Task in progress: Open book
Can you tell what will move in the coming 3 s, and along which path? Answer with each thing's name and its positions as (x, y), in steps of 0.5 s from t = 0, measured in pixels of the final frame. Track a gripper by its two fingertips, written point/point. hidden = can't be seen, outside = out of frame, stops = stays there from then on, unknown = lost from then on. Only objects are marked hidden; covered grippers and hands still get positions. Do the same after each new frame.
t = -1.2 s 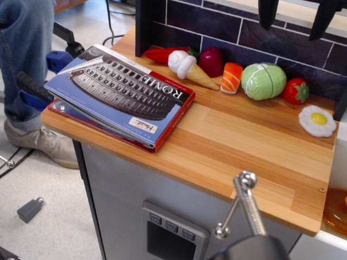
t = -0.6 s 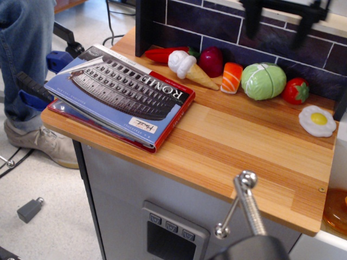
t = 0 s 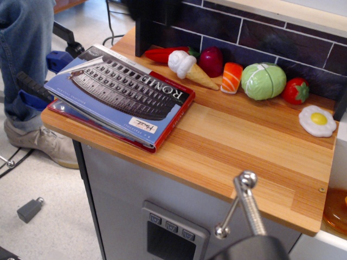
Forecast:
Rome book: (120, 97) (120, 97) (120, 97) (122, 99) (126, 93) (137, 95) (164, 115)
black robot gripper: (136, 19)/(171, 25) (76, 28)/(107, 38) (59, 48)/(88, 59) (74, 61)/(102, 72) (93, 39)/(126, 42) (165, 36)/(205, 31) (251, 53)/(301, 44)

